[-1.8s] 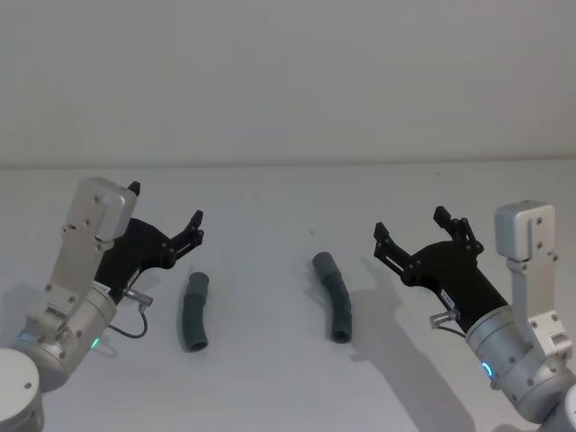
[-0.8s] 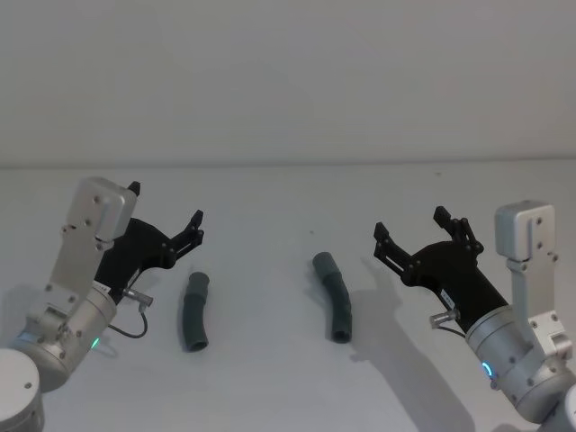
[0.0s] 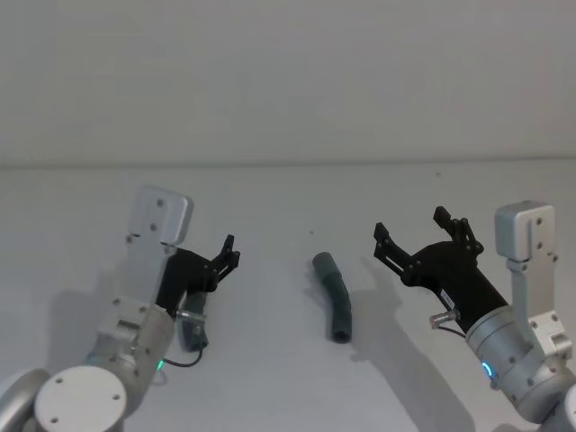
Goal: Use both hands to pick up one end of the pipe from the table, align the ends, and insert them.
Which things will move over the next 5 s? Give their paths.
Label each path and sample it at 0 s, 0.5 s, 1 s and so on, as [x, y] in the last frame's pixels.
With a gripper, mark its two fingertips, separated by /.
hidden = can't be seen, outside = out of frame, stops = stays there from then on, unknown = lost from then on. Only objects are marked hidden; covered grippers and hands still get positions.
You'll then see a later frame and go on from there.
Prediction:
robot's left gripper: [165, 218]/[228, 238] [154, 255]/[221, 270] [140, 286]/[206, 296] [144, 294]/[207, 302] [150, 288]/[211, 297] [164, 280]/[224, 290] [175, 281]/[230, 291] [187, 287]/[217, 292] [193, 290]/[213, 293] [193, 288]/[213, 291] [185, 278]/[205, 282]

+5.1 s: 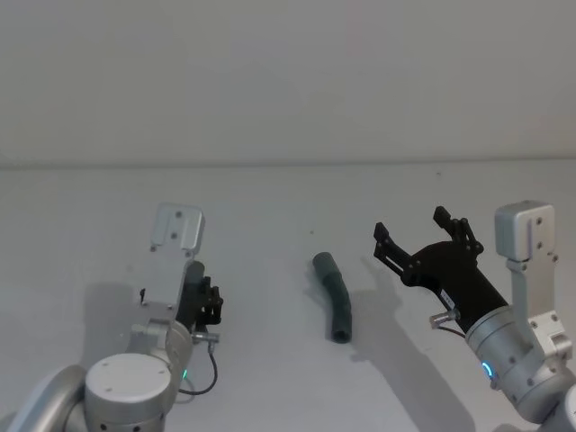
gray hose with white connector: [191, 296] [195, 280] [199, 264] [203, 248] [197, 255] [193, 266] [183, 281] [170, 290] [164, 286] stops
robot's left gripper: [183, 277]/[203, 281] [185, 253]/[206, 259] [195, 232]/[215, 242] [204, 226]/[221, 239] [208, 234]/[221, 250] [207, 247]/[215, 265] [199, 265]/[200, 285] [185, 274]/[182, 295] [180, 270]/[178, 290] stops
robot's right gripper: [379, 226]/[437, 208] [379, 226]/[437, 209] [379, 226]/[437, 208] [379, 226]/[437, 208] [379, 226]/[437, 208] [379, 226]/[437, 208] [379, 226]/[437, 209] [379, 226]/[437, 208] [379, 226]/[437, 209] [369, 218]/[428, 201] [345, 224]/[402, 211]

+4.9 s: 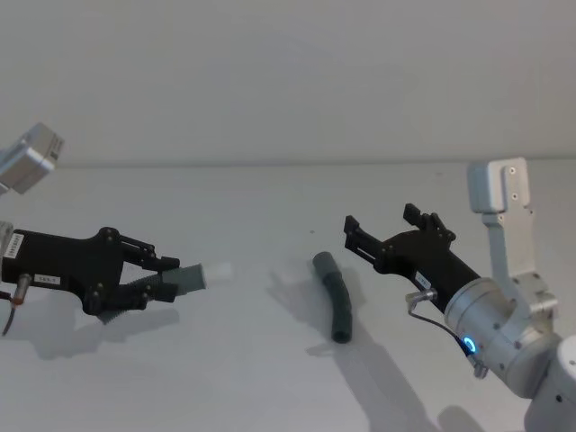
gray hose with wide socket: [337, 295] [337, 295] [337, 295] [337, 295] [337, 295] [337, 295] [337, 295] [337, 295] [337, 298] [337, 301] [332, 282]
robot's right gripper: [349, 220]/[407, 206] [326, 249]/[383, 233] [316, 280]/[368, 255] [316, 289]/[367, 262] [314, 289]/[364, 266] [314, 291]/[365, 270] [312, 293]/[362, 273] [310, 295]/[358, 275] [322, 293]/[348, 284] [333, 298]/[343, 295] [327, 281]/[337, 277]

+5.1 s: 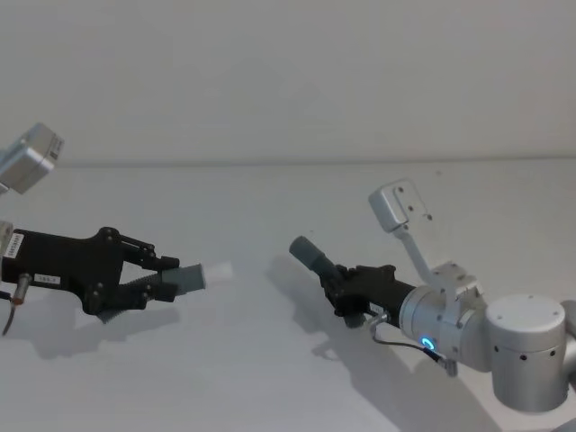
gray hose with wide socket: [330, 276] [317, 249] [315, 246] [313, 242] [319, 248] [335, 269] [338, 274] [342, 271] [330, 264] [318, 257] [308, 258]
robot's right gripper: [324, 276]/[334, 271] [311, 251]/[320, 244] [301, 239]/[308, 229] [302, 239]/[306, 227] [319, 252]/[319, 237] [338, 276]/[335, 261] [340, 278]/[337, 263] [343, 276]/[341, 261] [336, 267]/[334, 252] [319, 260]/[317, 246] [309, 262]/[308, 248]

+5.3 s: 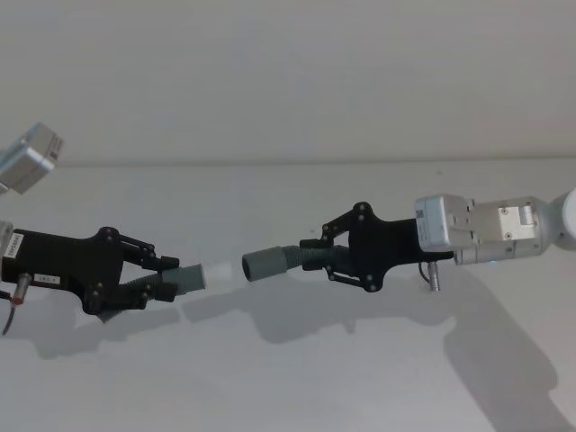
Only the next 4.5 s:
gray hose with white connector: [163, 285] [163, 285] [163, 285] [163, 285] [163, 285] [163, 285] [162, 286] [161, 287] [168, 302] [178, 328]
gray hose with wide socket: [302, 258] [295, 258] [292, 258] [286, 258] [288, 257] [289, 260] [287, 266] [281, 272] [275, 274] [271, 276]
robot's right gripper: [303, 262]/[301, 248] [296, 263]/[294, 248] [292, 262]/[291, 248] [287, 263]/[285, 248] [288, 261]/[286, 247] [293, 261]/[291, 247] [287, 273]/[284, 258] [281, 277]/[279, 263] [277, 280]/[274, 265] [274, 280]/[271, 266]

